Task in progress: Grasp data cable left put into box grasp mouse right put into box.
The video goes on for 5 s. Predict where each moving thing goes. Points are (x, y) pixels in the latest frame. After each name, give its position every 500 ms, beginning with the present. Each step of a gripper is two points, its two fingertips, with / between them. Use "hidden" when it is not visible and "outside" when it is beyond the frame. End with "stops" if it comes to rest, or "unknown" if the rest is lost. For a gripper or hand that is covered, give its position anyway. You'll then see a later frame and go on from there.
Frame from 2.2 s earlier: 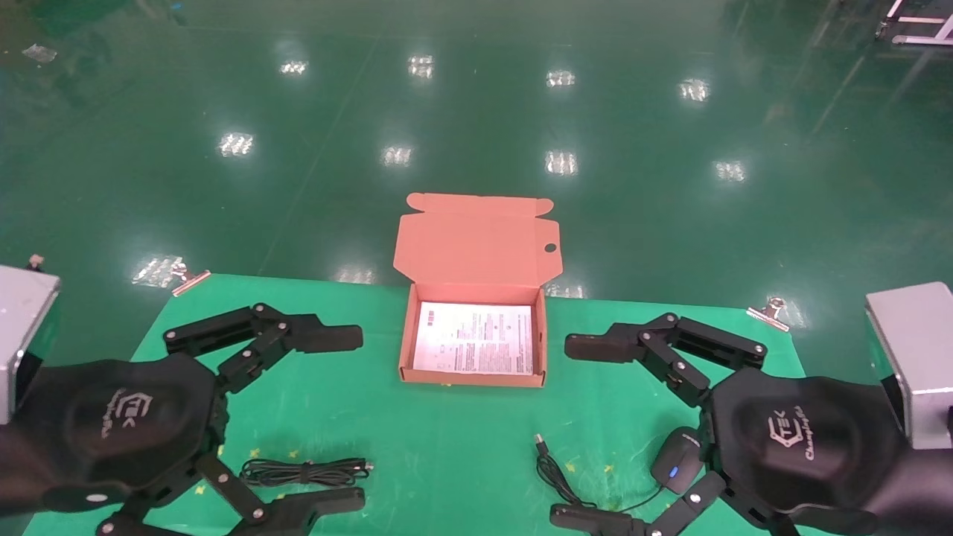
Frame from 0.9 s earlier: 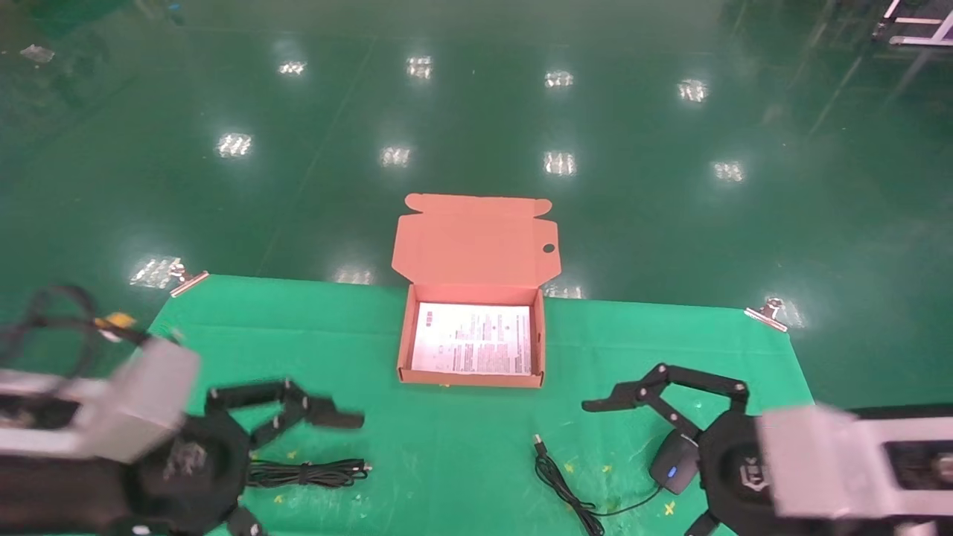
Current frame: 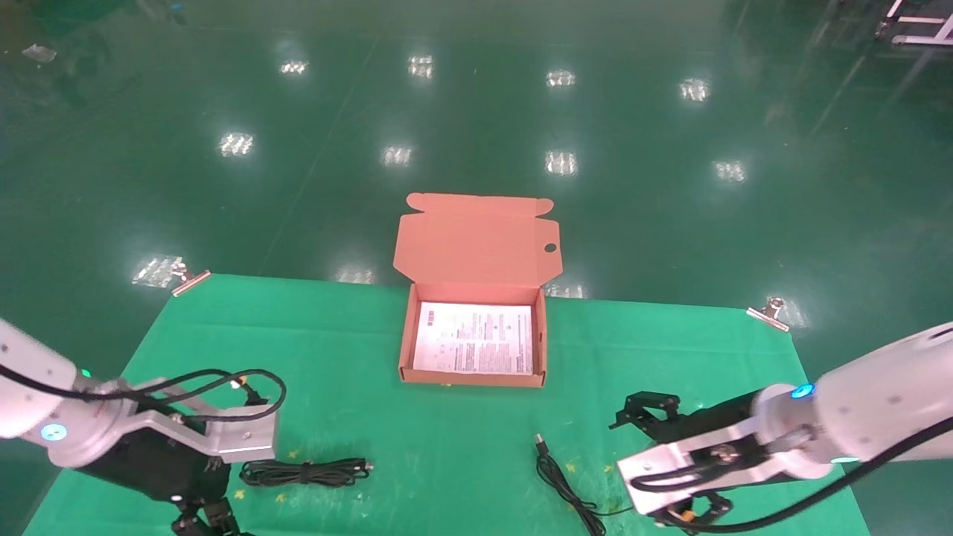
bundled black data cable: (304, 472) (304, 472) (304, 472) (304, 472) (304, 472) (306, 472) (287, 444) (275, 370) (307, 160) (320, 91) (285, 140)
black wired mouse: hidden (677, 460) (677, 460) hidden hidden hidden hidden (660, 389) (522, 196) (456, 187) (453, 202)
robot's left gripper: outside/(277, 470) (283, 530)/(284, 469) (289, 515)/(289, 457) (286, 510)/(286, 454) (289, 505)/(289, 460) (292, 495)/(292, 472) (285, 484)/(286, 476) (253, 383)/(253, 376) (292, 181)/(290, 173) (299, 108)/(297, 100) (252, 163)/(250, 156)
robot's right gripper: (645, 514)/(616, 446) (610, 531)/(600, 464) outside/(582, 476) (571, 533)/(576, 475) (570, 528)/(574, 481) (569, 516)/(571, 494) (576, 499)/(577, 492) (623, 340)/(624, 335) (525, 114)/(527, 109) (437, 44)/(439, 38) (431, 108)/(433, 102)

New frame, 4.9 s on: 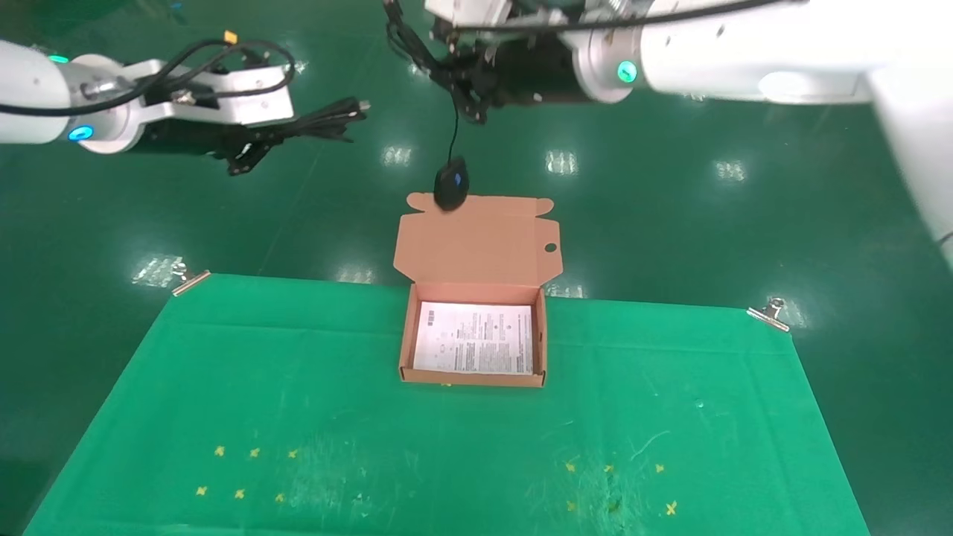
bundled black data cable: (299, 127) (226, 192) (216, 203) (217, 203) (217, 203) (217, 203) (231, 206) (308, 227) (408, 255) (450, 291) (472, 316)
black wired mouse: (451, 183) (460, 275) (437, 321) (427, 343) (449, 351) stops
robot's left gripper: (264, 149)/(263, 142) (198, 205)/(197, 199) (178, 218)/(176, 211) (177, 218)/(176, 211) (177, 218)/(176, 211) (177, 218)/(176, 211) (189, 222)/(188, 215) (273, 241)/(273, 234) (377, 263)/(376, 257) (437, 299)/(436, 293) (457, 319)/(457, 314)
robot's right gripper: (431, 90)/(433, 85) (425, 182)/(427, 177) (413, 245)/(415, 240) (421, 270)/(423, 266) (458, 298)/(459, 294) (462, 303)/(463, 298) (464, 305)/(464, 299) (493, 309)/(495, 290) (569, 275)/(582, 235) (641, 246)/(667, 191) (674, 227)/(706, 166)

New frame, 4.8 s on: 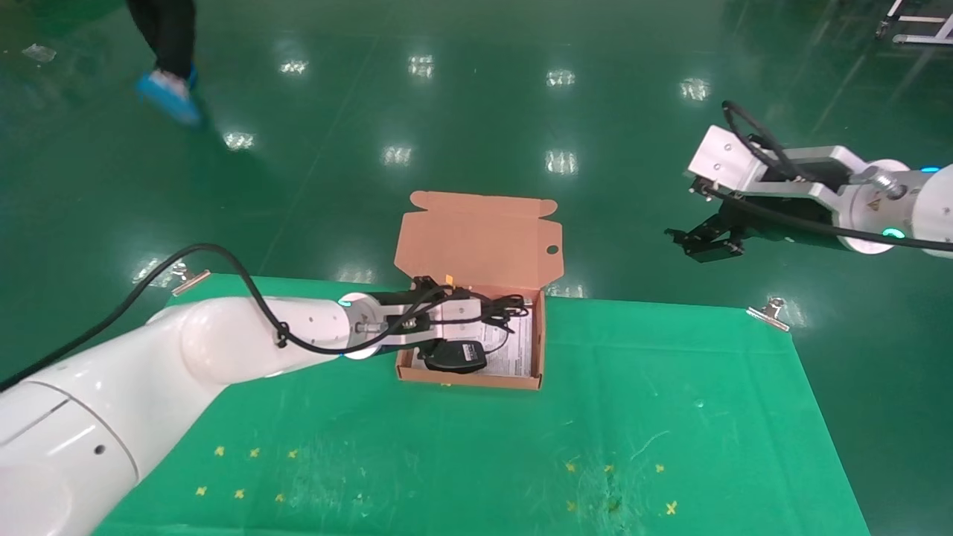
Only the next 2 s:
bundled black data cable: (475, 313) (467, 322) (459, 331) stops
robot's left gripper: (453, 316)/(453, 310) (459, 319)/(459, 312) (440, 277)/(439, 258) (413, 232)/(403, 193) (431, 287)/(410, 237)
robot's right gripper: (667, 232)/(697, 172) (676, 226)/(708, 164) (682, 194)/(717, 128) (675, 184)/(709, 115) (621, 273)/(651, 213)

